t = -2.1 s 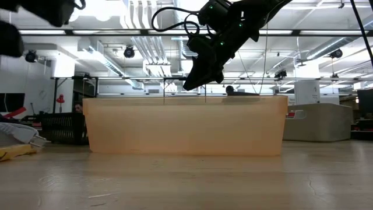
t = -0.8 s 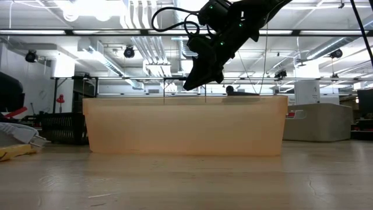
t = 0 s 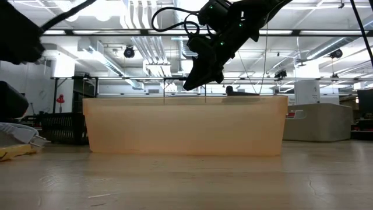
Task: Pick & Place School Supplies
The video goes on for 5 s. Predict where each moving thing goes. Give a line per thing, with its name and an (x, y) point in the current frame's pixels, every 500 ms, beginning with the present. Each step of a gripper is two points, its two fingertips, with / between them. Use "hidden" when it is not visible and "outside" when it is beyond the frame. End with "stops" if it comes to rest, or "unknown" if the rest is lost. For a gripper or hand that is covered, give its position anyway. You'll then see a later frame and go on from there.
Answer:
translucent orange plastic bin: (185, 126) (185, 126) (185, 126) (185, 126) (185, 126) (188, 125) (195, 122) (201, 119) (207, 118) (213, 122) (219, 125)
large yellow and green Crayola box: (6, 152) (6, 151) (9, 150) (12, 149) (15, 148) stops
robot's left gripper: outside outside outside outside (7, 81)/outside (6, 110)/outside (31, 122)/outside (45, 136)/(16, 128) (80, 135)/(57, 128) (102, 129)/(85, 123) (62, 107)/(37, 97)

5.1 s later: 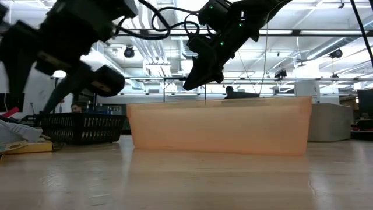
small yellow crayon box: (4, 146) (4, 146) (4, 146) (2, 144) (29, 121) (63, 92) (79, 80) (95, 67) (105, 63) (96, 85) (93, 100)
robot's left gripper: (50, 112)/(20, 102) (40, 139)/(8, 130) (24, 152)/outside (6, 146)/(3, 146) (28, 121)/(27, 120) (77, 50)/(76, 49) outside (120, 11)/(120, 11) (112, 44)/(113, 44) (107, 64)/(107, 64) (104, 81)/(104, 81)

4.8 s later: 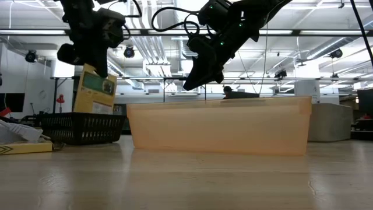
black slotted basket: (83, 128) (80, 128) (80, 128) (80, 128) (80, 128) (80, 128) (80, 128) (80, 128) (80, 128) (77, 128) (72, 128)
small yellow crayon box: (95, 95) (89, 107) hidden hidden hidden hidden hidden hidden hidden hidden hidden
large yellow and green Crayola box: (17, 148) (17, 148) (17, 148) (17, 148) (17, 148) (17, 148) (17, 148) (20, 148) (14, 151) (7, 154) (4, 155)
robot's left gripper: (105, 74)/(106, 74) (98, 88)/(98, 88) (80, 95)/(82, 95) (87, 82)/(92, 79) (78, 58)/(86, 47) (44, 67)/(40, 54) (28, 117)/(20, 112) (41, 140)/(33, 141) (34, 145)/(23, 141) (3, 139)/outside (65, 54)/(50, 29)

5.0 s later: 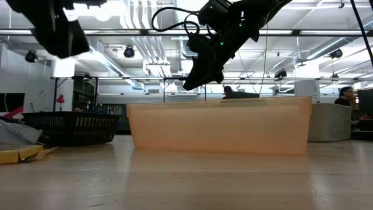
large yellow and green Crayola box: (4, 155) (4, 155) (4, 155) (4, 155) (4, 155) (4, 155) (3, 155) (21, 159) (43, 163) (76, 163) (78, 163)
robot's left gripper: (65, 54)/(50, 29) (67, 5)/outside (53, 24)/outside (53, 22)/outside (41, 0)/outside (15, 81)/outside (11, 140)/outside (36, 149)/outside (82, 170)/(46, 177) (134, 115)/(112, 113) (99, 105)/(75, 105)
robot's right gripper: (185, 88)/(186, 89) (185, 88)/(186, 89) (171, 71)/(173, 74) outside outside outside outside outside outside outside outside

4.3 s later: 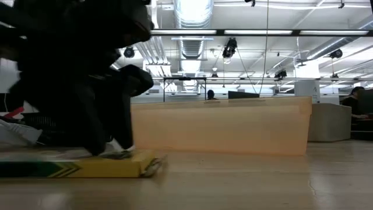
black slotted basket: (72, 128) (72, 128) (72, 128) (72, 128) (72, 128) (73, 128) (79, 127) (83, 128) stops
robot's left gripper: (128, 143)/(103, 146) (115, 89)/(93, 87) (74, 112)/(47, 107) (39, 123)/outside (69, 128)/(30, 119) (66, 151)/(30, 151) (56, 149)/(12, 144) (13, 150)/outside (4, 123)/outside (44, 133)/outside (22, 73)/outside
robot's right gripper: outside outside outside outside (63, 9)/(78, 25) outside/(74, 8) outside/(78, 10) (69, 2)/(85, 19) (67, 0)/(87, 21) (115, 54)/(132, 69) (168, 124)/(180, 131)

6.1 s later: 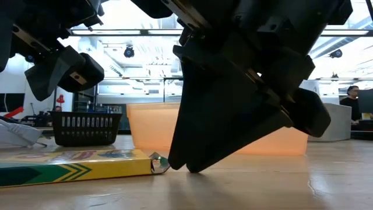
large yellow and green Crayola box: (73, 167) (83, 167) (97, 168) (112, 168) (156, 167) (201, 166) (204, 166) (183, 167) (157, 170) (155, 176) (152, 182)
robot's left gripper: (46, 92)/(2, 67) (46, 93)/(1, 68) (49, 97)/(8, 75) (45, 102)/(3, 82) (21, 93)/outside (32, 77)/outside (127, 51)/(106, 18) (141, 63)/(125, 37) (141, 63)/(124, 37) (139, 63)/(123, 36) (114, 51)/(90, 13)
robot's right gripper: (186, 178)/(198, 181) (184, 142)/(192, 145) (105, 95)/(118, 103) (131, 160)/(144, 164) (183, 177)/(190, 176) (225, 115)/(231, 117) (255, 70)/(262, 79) (188, 149)/(200, 152) (159, 163)/(171, 167) (153, 131)/(165, 137) outside/(183, 23)

